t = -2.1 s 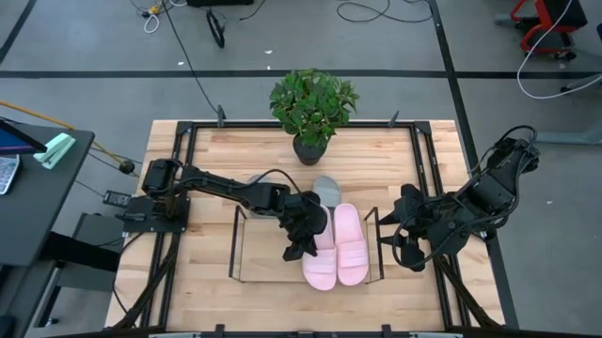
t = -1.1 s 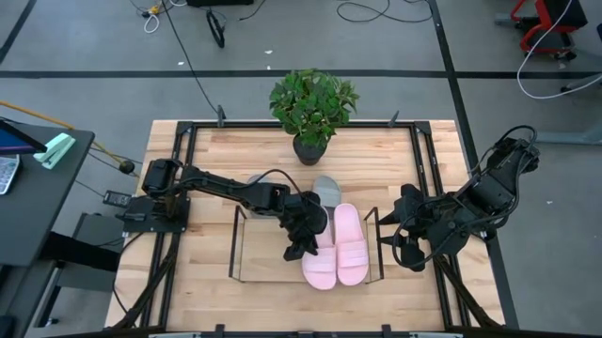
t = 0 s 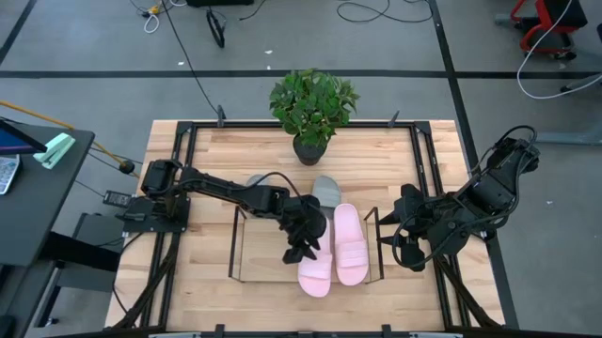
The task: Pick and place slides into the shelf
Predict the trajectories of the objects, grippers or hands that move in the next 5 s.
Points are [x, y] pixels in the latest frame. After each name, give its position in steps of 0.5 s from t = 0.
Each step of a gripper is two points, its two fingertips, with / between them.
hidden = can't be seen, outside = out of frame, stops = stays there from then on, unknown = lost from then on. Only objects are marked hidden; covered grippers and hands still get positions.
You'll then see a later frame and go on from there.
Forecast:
robot's left gripper: [319, 249]/[316, 259] [319, 249]/[316, 260] [320, 251]/[317, 260] [319, 255]/[319, 256] [322, 253]/[322, 254] [322, 251]/[322, 251] [323, 248]/[322, 253] [321, 230]/[321, 238] [298, 216]/[297, 223] [281, 212]/[281, 217] [277, 204]/[277, 209]
robot's right gripper: [378, 240]/[379, 224] [378, 240]/[379, 223] [378, 240]/[379, 224] [377, 239]/[379, 222] [377, 239]/[379, 222] [377, 239]/[379, 222] [377, 239]/[379, 222] [377, 239]/[379, 222] [377, 235]/[379, 218] [374, 238]/[377, 223] [369, 228]/[374, 213]

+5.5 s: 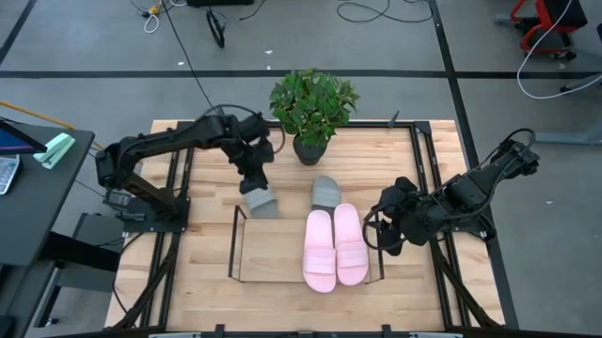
robot's left gripper: [267, 184]/[267, 189] [255, 184]/[255, 187] [253, 182]/[253, 186] [252, 171]/[252, 174] [254, 180]/[256, 183] stops
robot's right gripper: [367, 223]/[372, 209] [365, 216]/[371, 203] [361, 195]/[367, 183] [361, 183]/[366, 173] [361, 183]/[365, 172] [361, 182]/[366, 173] [359, 182]/[363, 176] [357, 183]/[360, 177] [354, 180]/[358, 176] [338, 174]/[342, 171] [336, 181]/[340, 177]

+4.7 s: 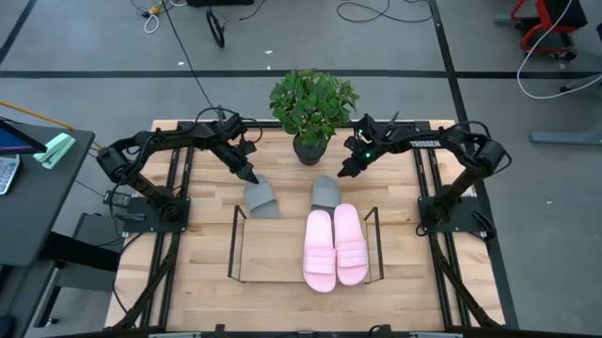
gray slide sandal: [325, 209] [325, 209] [325, 209] [325, 209] [325, 209] [326, 206] [330, 195] [341, 177] [359, 156] [363, 159] [349, 183]
robot's right gripper: [337, 176]/[341, 172] [334, 182]/[339, 178] [331, 181]/[337, 177] [325, 186]/[330, 181] [327, 185]/[330, 183] [331, 183]/[331, 183] [337, 176]/[337, 176] [356, 153]/[357, 152] [380, 129]/[381, 129] [393, 118]/[394, 118] [392, 139]/[393, 138]

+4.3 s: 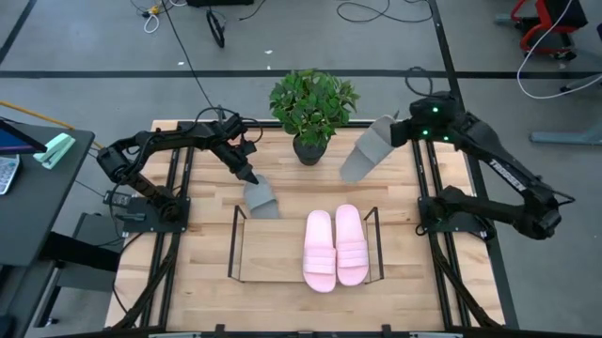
gray slide sandal: [369, 149] [355, 173] [340, 197] [319, 214] [298, 231] [285, 242] stops
robot's left gripper: [256, 180]/[259, 183] [257, 181]/[259, 184] [259, 182]/[259, 185] [259, 162]/[256, 166] [252, 163]/[249, 168] stops
robot's right gripper: [391, 126]/[392, 125] [398, 125]/[398, 124] [361, 156]/[361, 155] [310, 187]/[310, 186] [286, 202]/[286, 201] [282, 205]/[282, 204] [283, 202]/[284, 202] [288, 202]/[289, 202] stops

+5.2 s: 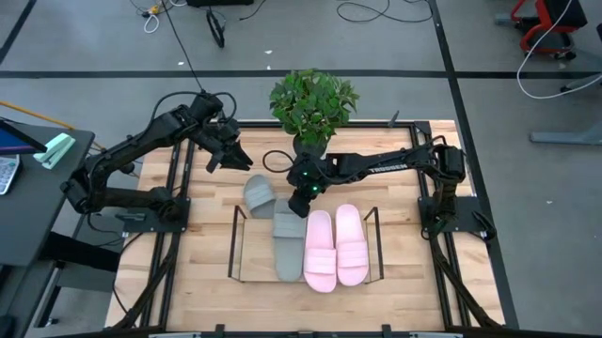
robot's left gripper: [252, 163]/[249, 168] [252, 163]/[249, 168] [252, 164]/[249, 168] [252, 163]/[249, 168] [252, 163]/[249, 168] [250, 166]/[247, 171] [249, 164]/[247, 170] [246, 170]/[246, 174] [252, 174]/[253, 178] stops
robot's right gripper: [289, 201]/[290, 200] [288, 201]/[289, 200] [292, 203]/[293, 202] [292, 202]/[293, 200] [292, 204]/[295, 199] [296, 202]/[299, 195] [316, 213]/[318, 205] [344, 202]/[348, 193] [347, 198]/[352, 190] stops

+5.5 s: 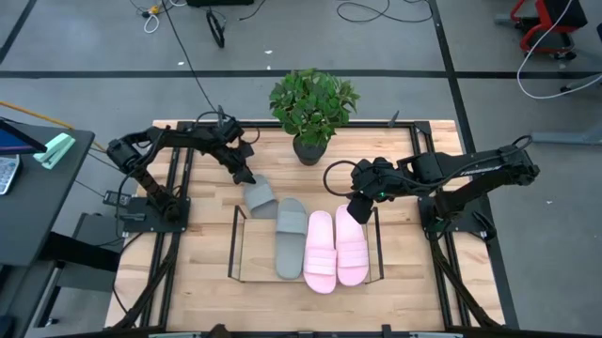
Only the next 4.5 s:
gray slide sandal: [264, 208] [264, 208] [264, 208] [264, 197] [262, 186] [257, 180] [252, 173] [254, 198] [255, 209] [256, 215]
robot's left gripper: [254, 177]/[257, 183] [256, 181]/[258, 185] [255, 182]/[255, 183] [253, 172]/[253, 173] [249, 151]/[250, 152] [244, 129]/[244, 130] [245, 140]/[245, 141] [256, 162]/[255, 163] [258, 173]/[258, 174] [261, 180]/[261, 181]

